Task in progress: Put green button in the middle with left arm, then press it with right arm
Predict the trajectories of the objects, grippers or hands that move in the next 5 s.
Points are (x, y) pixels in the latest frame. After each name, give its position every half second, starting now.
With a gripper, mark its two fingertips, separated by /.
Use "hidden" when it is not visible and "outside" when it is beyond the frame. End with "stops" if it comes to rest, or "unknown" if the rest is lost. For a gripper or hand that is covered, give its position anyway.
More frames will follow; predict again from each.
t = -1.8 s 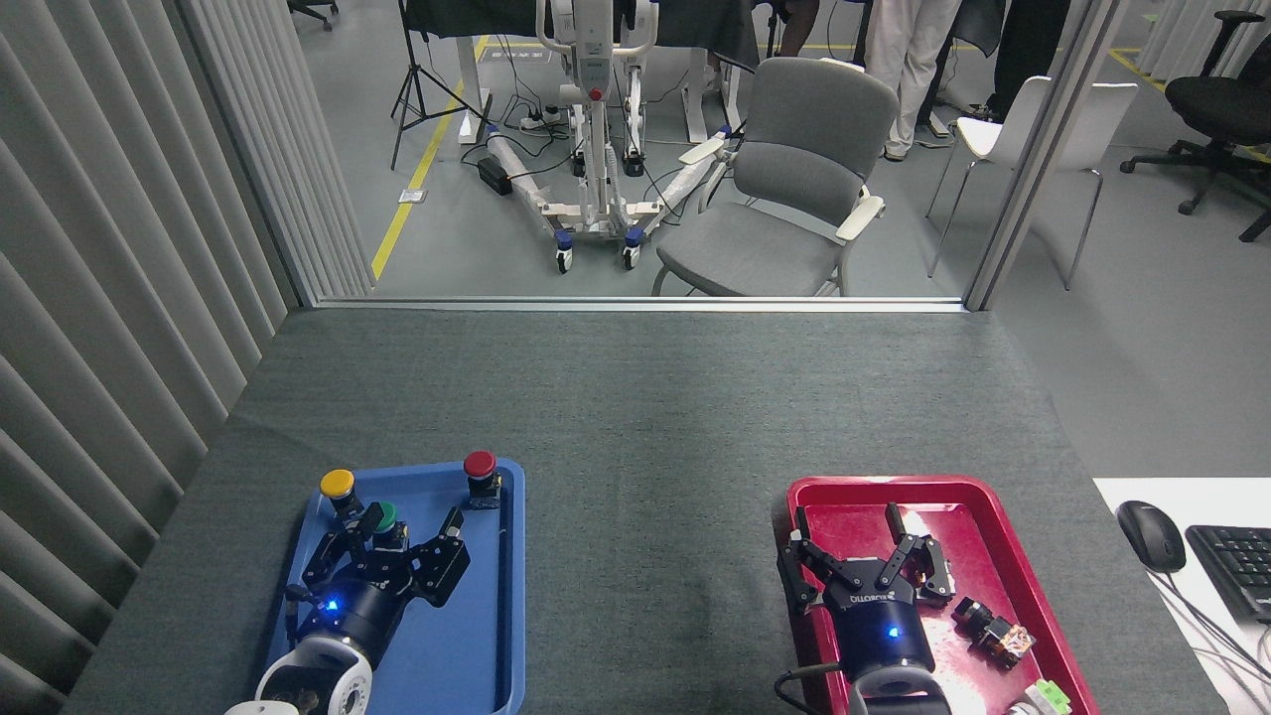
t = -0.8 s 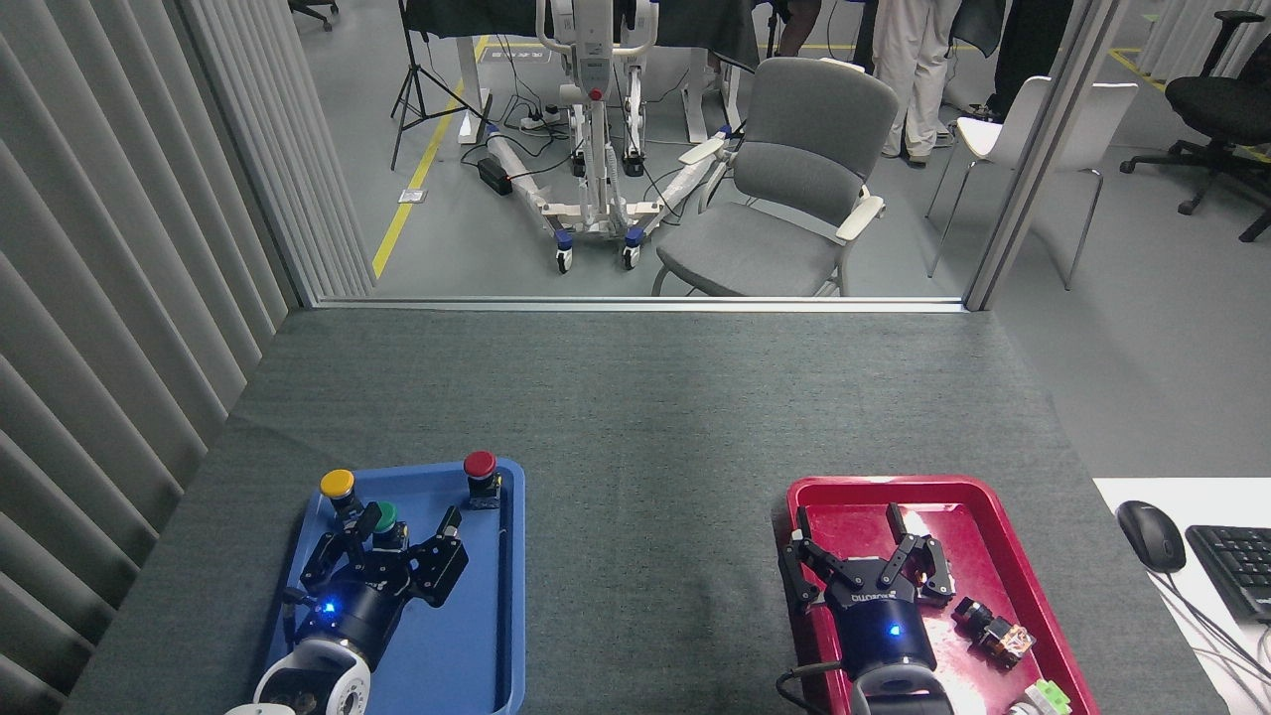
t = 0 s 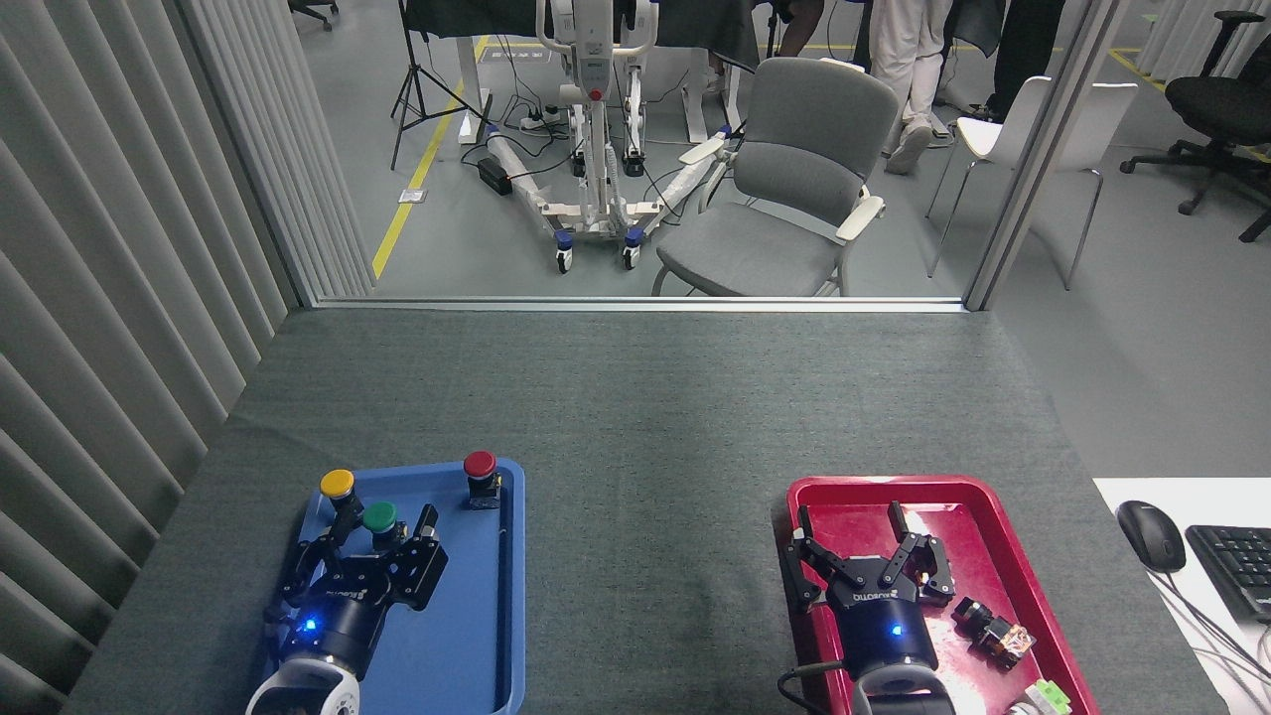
green push button: (385, 530) (385, 530) (385, 530) (385, 530) (385, 530) (385, 530) (384, 529) (379, 528) (380, 538) (411, 552) (510, 544)
robot's left gripper: (355, 503)/(429, 502) (323, 515)/(398, 508) (312, 559)/(383, 555) (352, 555)/(426, 554) (362, 546)/(437, 540) (346, 541)/(418, 531) (347, 525)/(401, 516) (376, 513)/(386, 511) (390, 513)/(398, 512) (401, 529)/(409, 530) (554, 523)/(557, 525)

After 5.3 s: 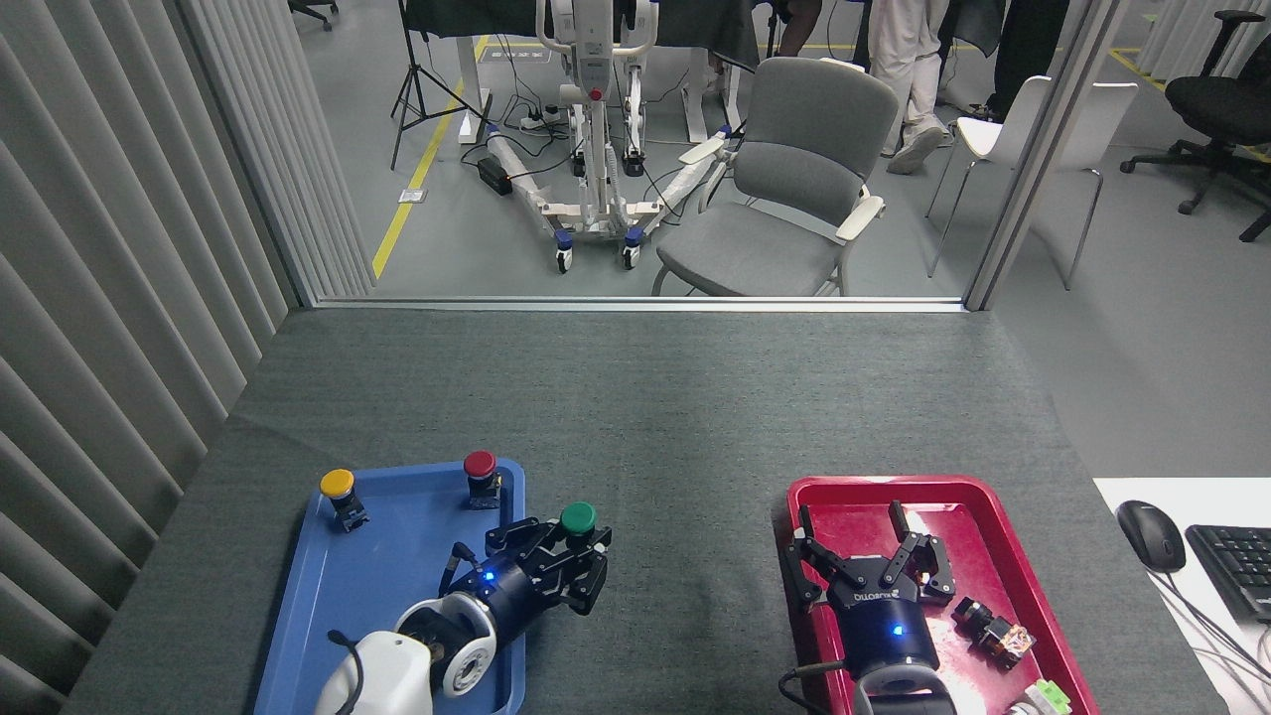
robot's left gripper: (595, 522)/(595, 522) (599, 519)/(600, 520) (582, 520)/(637, 544) (572, 547)/(639, 568) (504, 534)/(575, 541) (406, 562)/(484, 551) (332, 535)/(410, 519) (315, 493)/(390, 492) (327, 450)/(404, 450) (344, 457)/(419, 458) (348, 466)/(423, 467)
robot's right gripper: (887, 503)/(807, 508) (889, 506)/(807, 510) (892, 509)/(808, 512) (894, 510)/(812, 510) (841, 476)/(798, 480) (762, 477)/(762, 477) (689, 464)/(689, 464) (618, 454)/(618, 454) (568, 469)/(568, 469) (570, 501)/(570, 501) (575, 512)/(575, 512)

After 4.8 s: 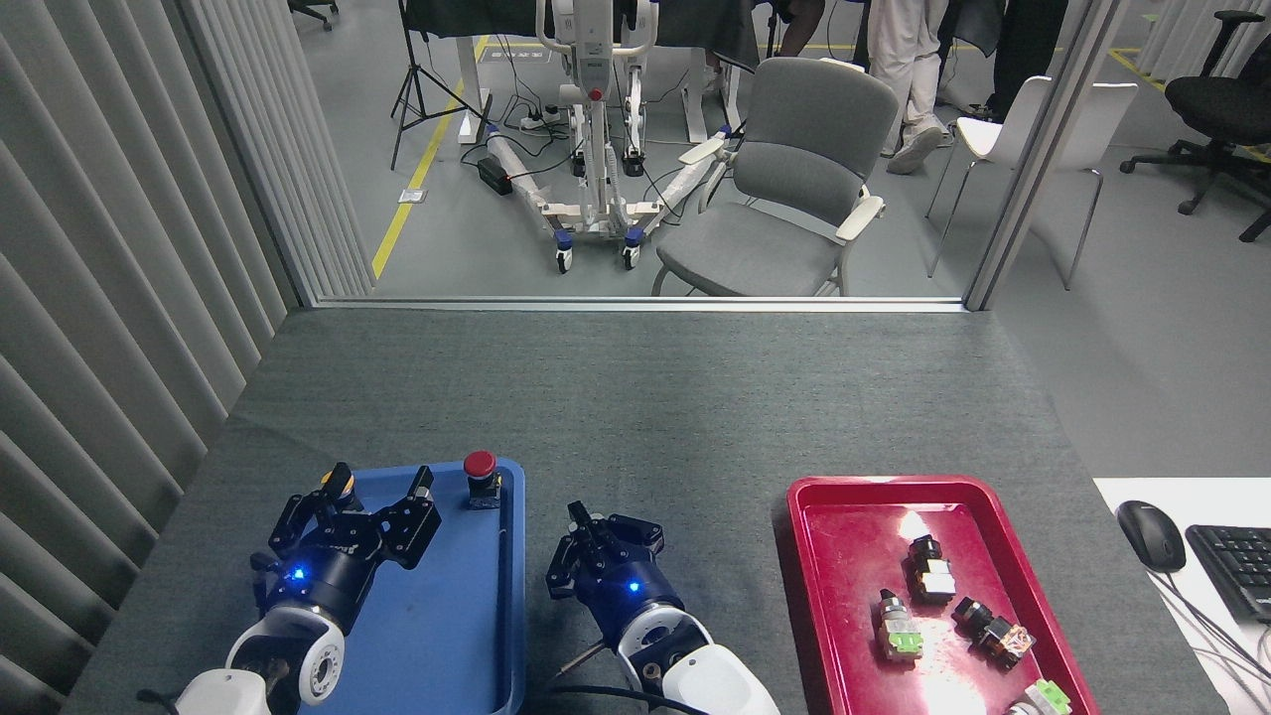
robot's left gripper: (349, 462)/(424, 465) (333, 479)/(409, 475) (325, 484)/(402, 477) (324, 485)/(401, 478) (327, 485)/(404, 478) (329, 485)/(405, 478) stops
robot's right gripper: (572, 506)/(572, 506) (578, 521)/(578, 521) (582, 534)/(582, 534) (569, 528)/(569, 528) (568, 519)/(568, 519) (600, 496)/(600, 496) (762, 476)/(687, 477) (802, 473)/(725, 467) (819, 456)/(742, 452) (807, 493)/(732, 488) (818, 499)/(740, 494)

